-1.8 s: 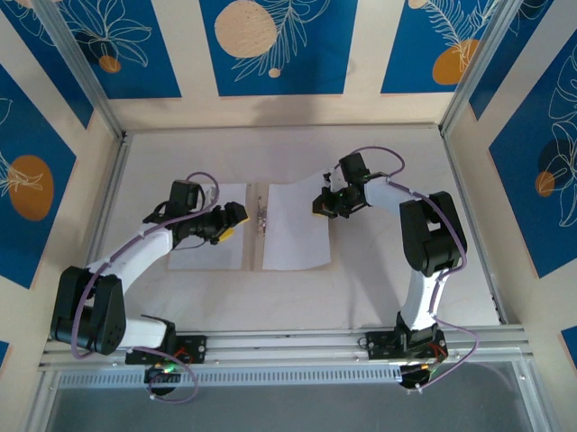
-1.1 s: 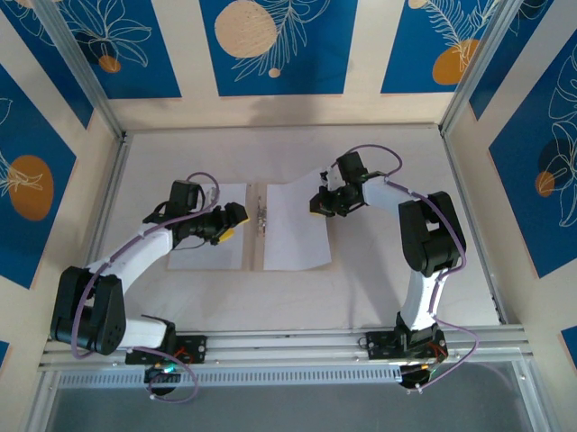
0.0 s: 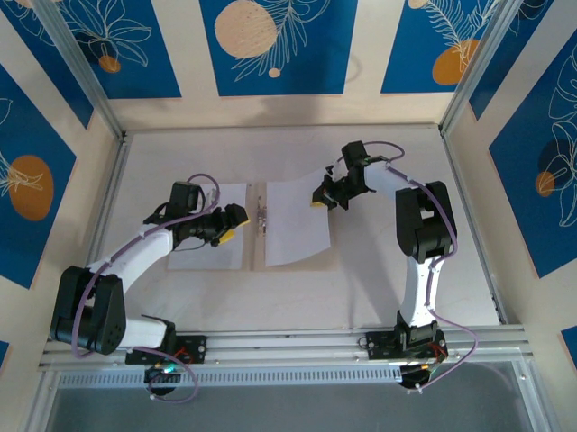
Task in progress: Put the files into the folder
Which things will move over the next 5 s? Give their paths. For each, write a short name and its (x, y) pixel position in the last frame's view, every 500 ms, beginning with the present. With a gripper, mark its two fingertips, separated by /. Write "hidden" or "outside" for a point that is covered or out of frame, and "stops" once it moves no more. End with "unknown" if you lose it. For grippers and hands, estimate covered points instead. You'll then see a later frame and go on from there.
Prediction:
robot's right gripper: (312, 204)/(312, 205) (310, 203)/(310, 204) (306, 205)/(307, 205) (309, 211)/(309, 211) (302, 203)/(303, 204) (302, 204)/(303, 204) (299, 204)/(300, 204) (301, 212)/(302, 213) (304, 207)/(304, 208) stops

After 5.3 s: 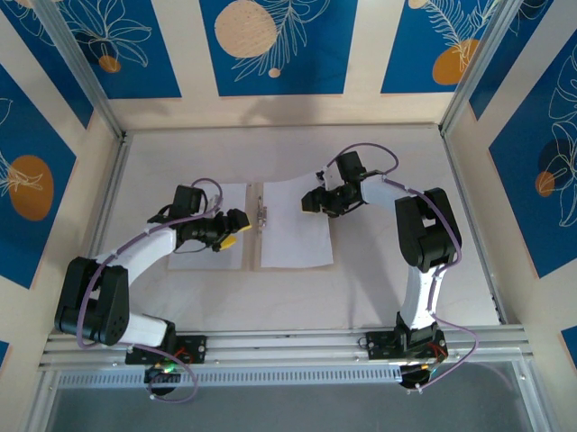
robot's left gripper: (236, 239)/(250, 225) (236, 239)/(250, 225) (236, 239)/(250, 225) (235, 240)/(249, 227) (237, 207)/(257, 201) (248, 189)/(268, 187) (254, 190)/(272, 188) stops
robot's right gripper: (302, 209)/(312, 212) (305, 212)/(321, 215) (304, 212)/(325, 216) (316, 201)/(342, 206) (328, 199)/(352, 204) (311, 232)/(333, 240) (303, 242)/(325, 249) (301, 244)/(324, 250) (301, 249)/(324, 255) (302, 249)/(325, 255) (305, 232)/(327, 238)

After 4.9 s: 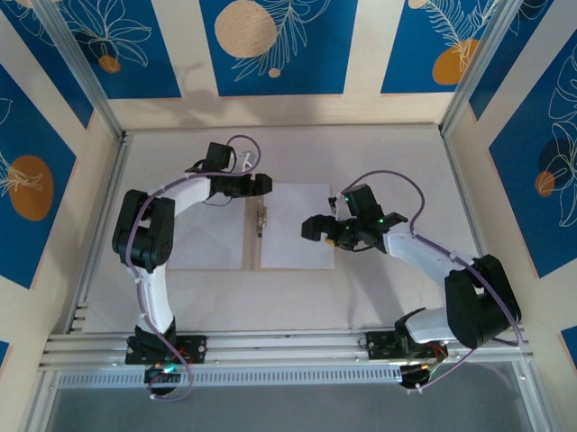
white paper sheet: (298, 225) (298, 225) (298, 225) (298, 225) (300, 225) (314, 226) (327, 228) (337, 227) stops
translucent folder with metal clip: (252, 226) (252, 226) (252, 226) (252, 226) (255, 226) (269, 225) (282, 225) (292, 228) stops
robot's left gripper: (256, 190)/(273, 188) (262, 193)/(278, 192) (267, 201)/(281, 200) (250, 204)/(268, 204) (212, 221)/(235, 217) (218, 224)/(240, 219) (241, 221)/(262, 217) (246, 229)/(267, 223) (235, 243)/(256, 237) (240, 245)/(260, 239) (240, 245)/(260, 239)
robot's right gripper: (303, 233)/(325, 239) (309, 230)/(331, 237) (313, 229)/(335, 237) (315, 230)/(336, 238) (319, 230)/(340, 237) (323, 231)/(344, 238) (323, 231)/(344, 239) (310, 234)/(334, 242) (296, 227)/(319, 231) (296, 221)/(312, 223) (298, 221)/(308, 222)

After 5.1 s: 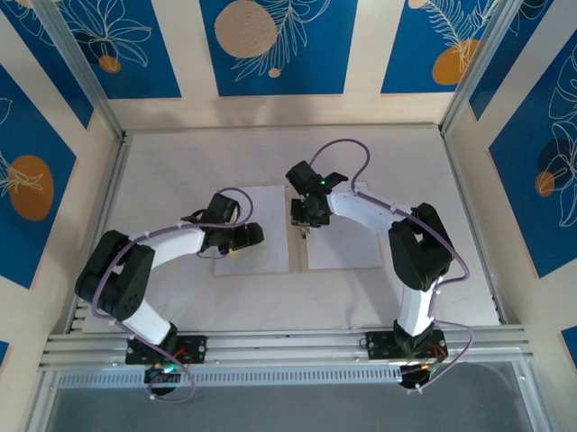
robot's right gripper: (298, 221)/(307, 222) (300, 222)/(306, 223) (301, 224)/(306, 224) (302, 225)/(306, 225) (303, 226)/(307, 227) (304, 226)/(308, 226) (305, 227)/(308, 227) (305, 228)/(309, 228) stops

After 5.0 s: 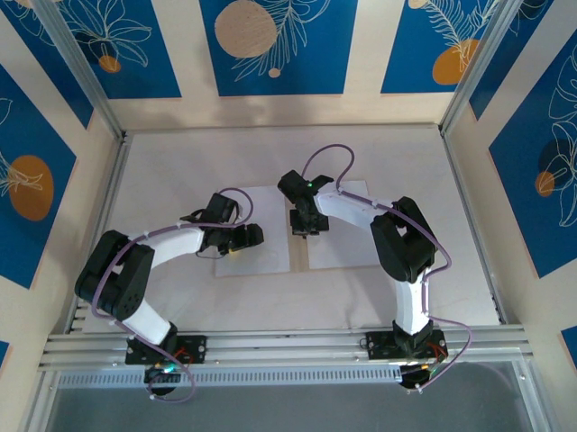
robot's right gripper: (307, 232)/(310, 231) (307, 233)/(309, 233) (308, 235)/(310, 235) (308, 235)/(309, 235) (307, 229)/(308, 228) (303, 225)/(308, 225) stops

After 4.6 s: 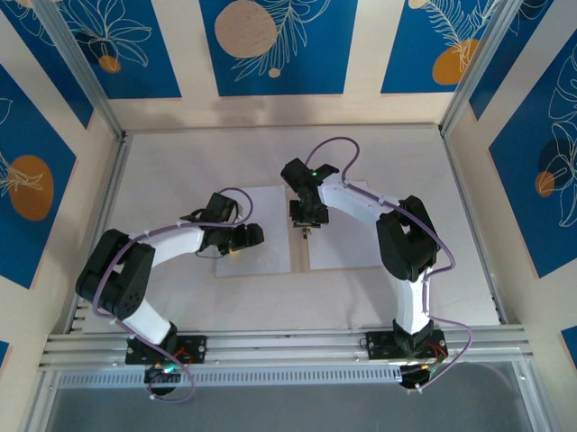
robot's left gripper: (241, 246)/(261, 240) (241, 246)/(261, 240) (241, 246)/(261, 240) (241, 246)/(261, 240) (241, 246)/(261, 240) (242, 246)/(262, 240) (242, 246)/(262, 240) (242, 246)/(262, 240) (242, 246)/(262, 240) (242, 246)/(262, 240) (231, 227)/(258, 220)
robot's right gripper: (301, 225)/(309, 225) (300, 224)/(308, 224) (302, 224)/(306, 224) (306, 225)/(308, 225) (308, 230)/(309, 230) (308, 233)/(309, 233) (308, 236)/(309, 236) (307, 238)/(308, 238) (306, 238)/(307, 238) (310, 230)/(312, 230) (317, 217)/(320, 218)

